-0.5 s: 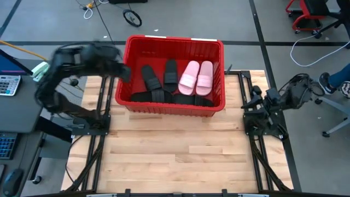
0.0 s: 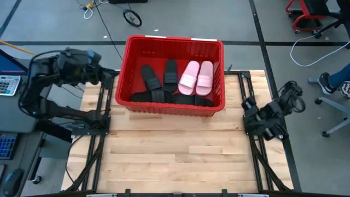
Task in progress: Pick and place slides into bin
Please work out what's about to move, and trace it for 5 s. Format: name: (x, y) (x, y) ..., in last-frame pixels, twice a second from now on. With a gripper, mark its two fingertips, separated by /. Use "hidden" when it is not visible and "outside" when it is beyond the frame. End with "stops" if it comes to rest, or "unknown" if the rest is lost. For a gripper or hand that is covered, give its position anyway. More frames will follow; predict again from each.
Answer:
left gripper: (120, 72)/(120, 73) (125, 82)/(125, 84) (130, 92)/(130, 96) (134, 103)/(133, 107) (132, 115)/(129, 118) (132, 126)/(129, 129) (136, 126)/(134, 130) (138, 127)/(136, 130) (136, 125)/(134, 129) stops
right gripper: (243, 117)/(246, 124) (241, 119)/(244, 125) (238, 120)/(242, 127) (236, 122)/(240, 128) (234, 120)/(237, 126) (232, 116)/(235, 122) (230, 115)/(233, 120) (230, 115)/(232, 121) (229, 118)/(231, 124) (225, 123)/(227, 128) (221, 127)/(223, 133)

